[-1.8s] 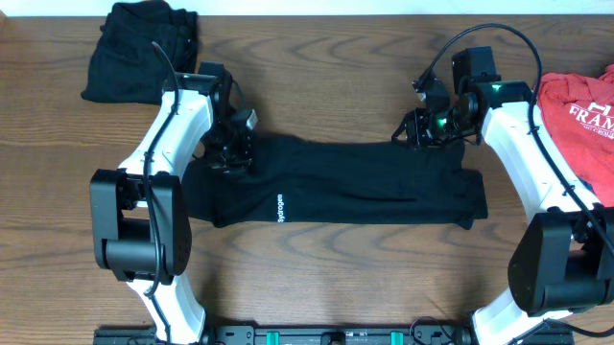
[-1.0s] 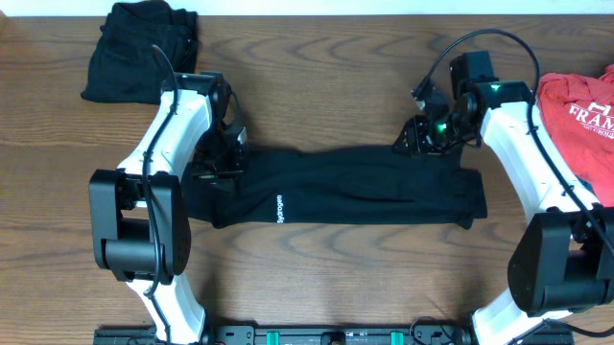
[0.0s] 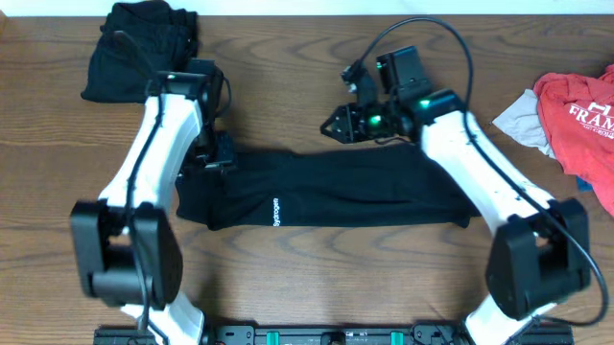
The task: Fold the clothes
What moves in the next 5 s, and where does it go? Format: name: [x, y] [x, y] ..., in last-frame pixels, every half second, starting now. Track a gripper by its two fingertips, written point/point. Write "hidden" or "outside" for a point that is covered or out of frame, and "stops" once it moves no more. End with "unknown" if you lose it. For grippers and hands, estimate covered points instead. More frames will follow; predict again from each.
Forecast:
black shirt with white lettering: [329, 187] [329, 187] [329, 187] [324, 190] [321, 190] [318, 190] [315, 191] stops
robot's left gripper: [189, 175]/[223, 171] [208, 160]/[241, 152] [232, 182]/[260, 173] [214, 190]/[243, 182] [205, 190]/[234, 182] [190, 194]/[220, 185] [180, 198]/[210, 188] [159, 188]/[192, 177] [173, 184]/[208, 168] [218, 194]/[250, 181] [216, 210]/[247, 197]
robot's right gripper: [322, 129]/[330, 129] [285, 163]/[289, 163] [290, 174]/[295, 175] [317, 184]/[323, 185] [363, 176]/[369, 177] [382, 177]/[390, 180] [409, 179]/[419, 182] [457, 164]/[476, 165] [416, 155]/[435, 158] [387, 171]/[406, 174] [392, 175]/[411, 178]

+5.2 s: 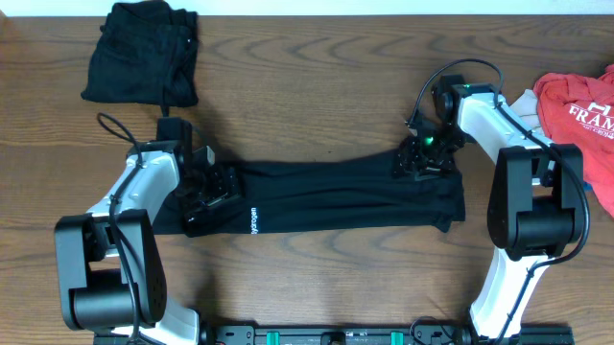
black shirt with white lettering: [312, 194] [327, 192] [329, 191] [329, 191] [329, 191] [329, 191] [329, 191] [330, 191] [336, 190] [367, 185] [358, 187]
robot's left gripper: [211, 211]/[241, 197] [197, 212]/[229, 197] [181, 197]/[220, 182] [170, 199]/[212, 181] stops
robot's right gripper: [398, 176]/[419, 179] [416, 173]/[440, 175] [428, 149]/[460, 151] [471, 159]/[521, 168] [446, 165]/[483, 178] [458, 173]/[491, 188] [448, 181]/[477, 198] [451, 189]/[462, 197] [471, 191]/[471, 191] [506, 162]/[506, 162] [480, 164]/[480, 164]

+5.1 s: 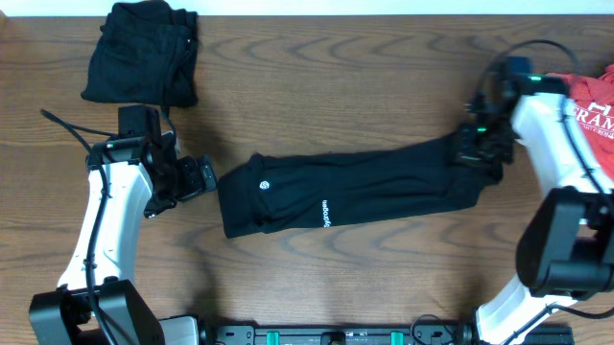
black shirt with white lettering: [355, 188] [336, 190] stops
robot's right gripper: [461, 163]/[461, 163] [400, 168]/[404, 168] [380, 182]/[415, 176] [459, 145]/[493, 152] [431, 166]/[457, 171] [427, 171]/[437, 173] [425, 172]/[425, 172] [379, 170]/[379, 170] [372, 179]/[386, 180] [356, 174]/[364, 174] [426, 141]/[426, 141]

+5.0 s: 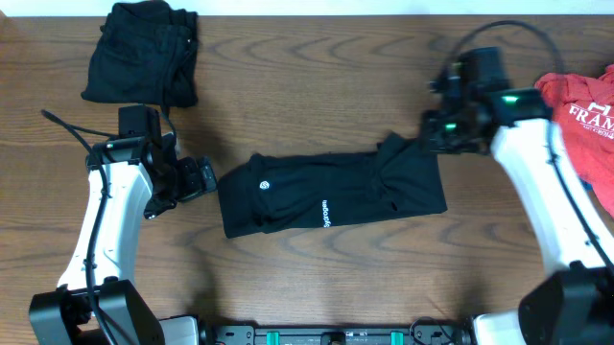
robot's right gripper: [426, 141]/[426, 141] [406, 190]/[406, 190] [375, 201]/[375, 201] [374, 187]/[374, 187] [416, 141]/[416, 141] [374, 162]/[374, 162] [367, 162]/[367, 162] [374, 152]/[374, 152] [366, 184]/[366, 184] [362, 196]/[362, 196] [373, 157]/[393, 158]

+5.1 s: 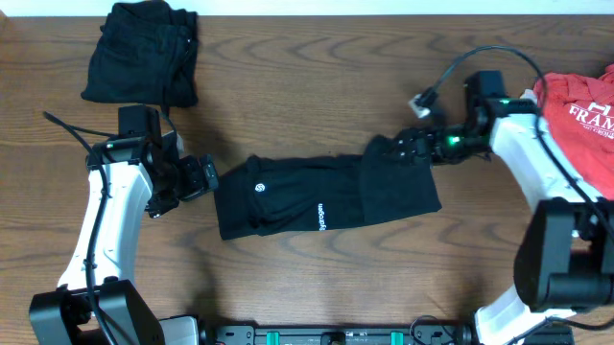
black shirt with white lettering: [329, 190] [329, 190] [329, 190] [329, 190] [330, 190] [333, 190] [335, 190] [338, 190] [341, 190] [337, 191] [316, 192]
robot's left gripper: [177, 202]/[218, 183] [177, 201]/[218, 182] [177, 200]/[218, 182] [192, 208]/[230, 190] [207, 209]/[241, 191] [228, 212]/[256, 192] [235, 216]/[262, 196] [250, 210]/[278, 194] [257, 208]/[271, 199] [262, 208]/[262, 208] [221, 200]/[222, 200]
robot's right gripper: [385, 156]/[411, 157] [418, 171]/[453, 173] [418, 176]/[453, 178] [418, 175]/[453, 177] [418, 176]/[453, 178] [418, 178]/[453, 180] [417, 177]/[452, 180] stops

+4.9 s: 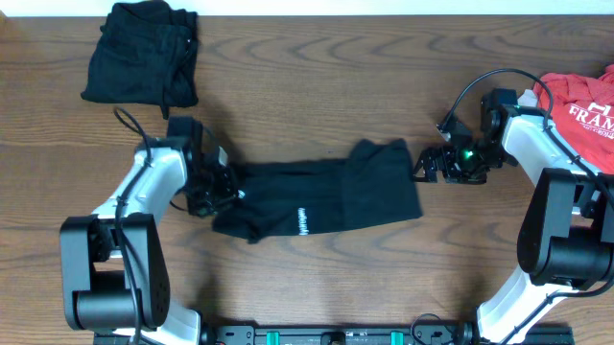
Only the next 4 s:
black shirt with white lettering: [321, 194] [296, 187] [319, 187] [329, 185] [337, 186] [338, 186] stops
robot's left gripper: [232, 206]/[233, 206] [212, 184]/[213, 183] [260, 170]/[261, 170] [297, 170]/[298, 170] [328, 161]/[329, 162] [344, 174]/[355, 178] [331, 172]/[361, 183] [227, 152]/[271, 150] [186, 158]/[232, 145]
robot's right gripper: [414, 177]/[447, 180] [414, 177]/[447, 180] [414, 178]/[447, 180] [412, 179]/[444, 181] [412, 171]/[446, 178] [412, 171]/[446, 178] [413, 169]/[445, 177] [397, 134]/[401, 134] [308, 154]/[308, 154]

